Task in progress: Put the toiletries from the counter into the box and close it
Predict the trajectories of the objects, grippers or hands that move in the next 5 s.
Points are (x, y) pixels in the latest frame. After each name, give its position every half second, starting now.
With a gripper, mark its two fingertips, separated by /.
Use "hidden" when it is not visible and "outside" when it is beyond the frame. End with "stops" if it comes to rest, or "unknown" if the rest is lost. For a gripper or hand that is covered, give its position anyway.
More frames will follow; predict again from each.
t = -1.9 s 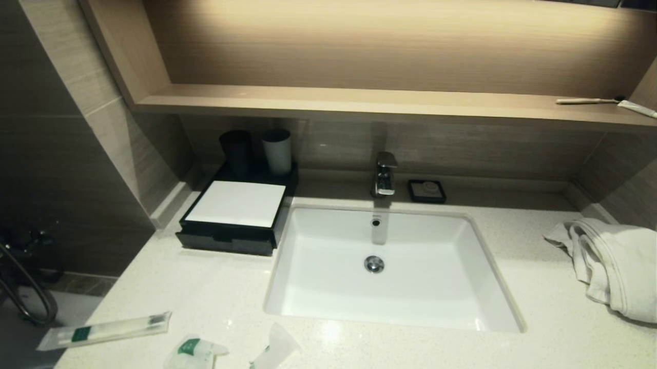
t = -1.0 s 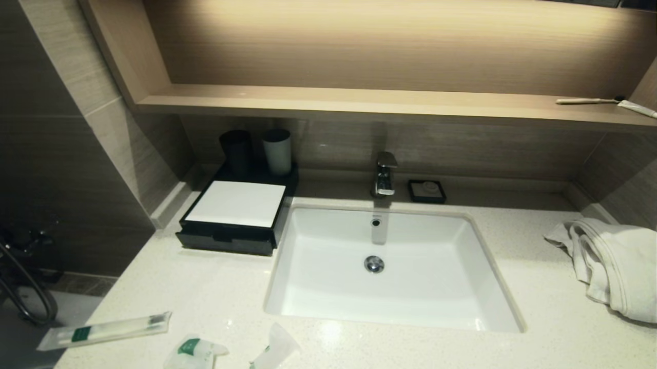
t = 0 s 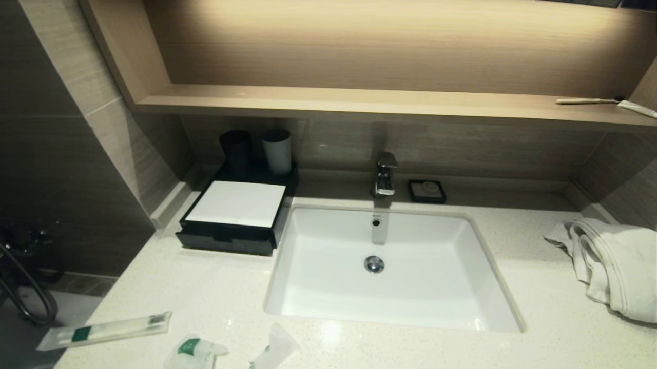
robot's left gripper: outside outside outside (63, 224)/(65, 224) (111, 231)/(113, 231) (153, 239)/(154, 239) (178, 242)/(179, 243) (186, 245)/(187, 245) (193, 247)/(194, 247) (202, 246)/(203, 246) (206, 243)/(207, 243)

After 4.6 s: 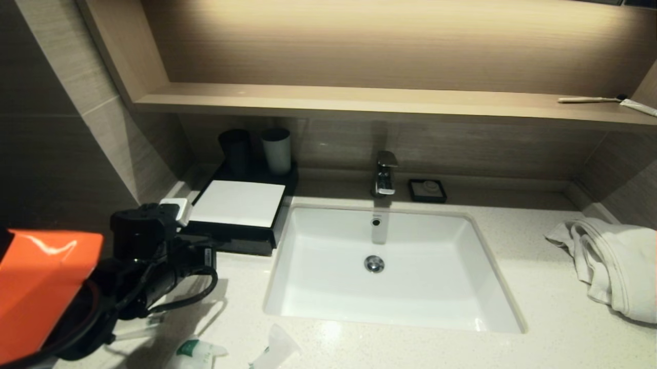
robot's left gripper: (202, 246)/(204, 246) (207, 242)/(208, 242) (210, 237)/(211, 237) (217, 239)/(218, 239) (219, 241)/(220, 241) stops

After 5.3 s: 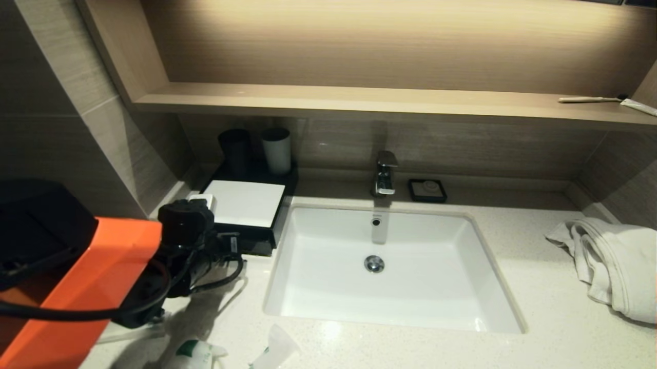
black box drawer: (232, 223) (232, 223) (229, 230) (226, 237) (222, 246) (218, 254) stops
robot's left gripper: (225, 238)/(226, 238) (225, 239)/(226, 239) (223, 247)/(224, 247) (218, 257)/(219, 257) (210, 270)/(212, 270) (207, 271)/(208, 271) (204, 277)/(205, 277) (201, 262)/(202, 262) (182, 255)/(183, 255) (148, 291)/(150, 291) (143, 316)/(145, 316)

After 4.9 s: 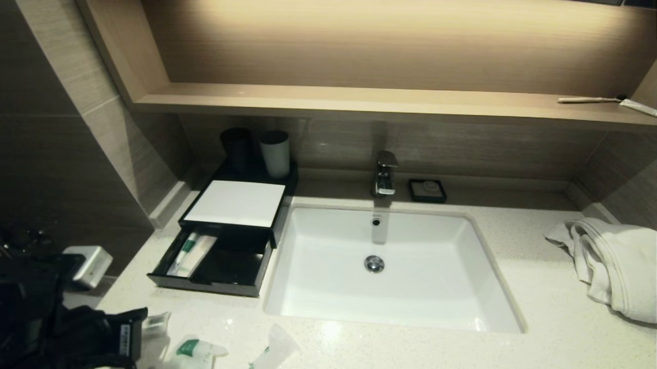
small white packet with green label: (195, 355) (195, 355) (195, 355) (195, 355) (196, 355) (197, 354) (197, 352) (197, 350) (199, 350) (202, 336) (205, 307)
robot's left gripper: (140, 313)/(142, 314) (168, 341)/(169, 341) (176, 357)/(178, 357) outside (192, 360)/(193, 361) (185, 357)/(198, 362) (177, 346)/(213, 361) (179, 341)/(224, 358) (180, 343)/(222, 359) (198, 351)/(200, 352) (195, 341)/(196, 341)

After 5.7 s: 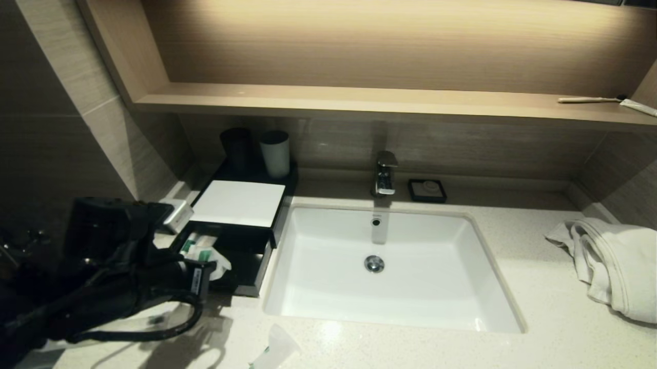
small white packet with green label: (208, 264) (223, 263) (237, 261) hidden hidden hidden hidden hidden hidden hidden hidden
robot's left gripper: (210, 268)/(212, 268) (229, 256)/(231, 256) (237, 261)/(238, 262) (244, 255)/(246, 255) (241, 247)/(242, 247) (243, 238)/(244, 238) (243, 241)/(244, 241) (244, 241)/(245, 241) (247, 241)/(248, 241) (248, 236)/(250, 236) (233, 235)/(260, 239)

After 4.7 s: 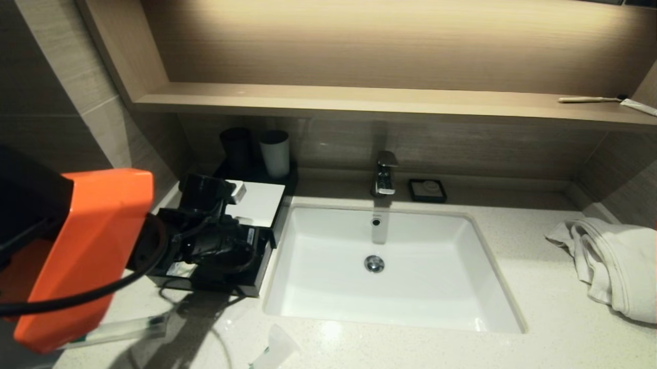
robot's left gripper: (243, 235)/(255, 237) (228, 234)/(260, 240) (213, 240)/(243, 246) (226, 295)/(228, 296) (242, 316)/(243, 318) (262, 322)/(263, 323) (262, 344)/(262, 345) (252, 348)/(258, 368) (257, 330)/outside (257, 330)/outside (262, 343)/(271, 368)

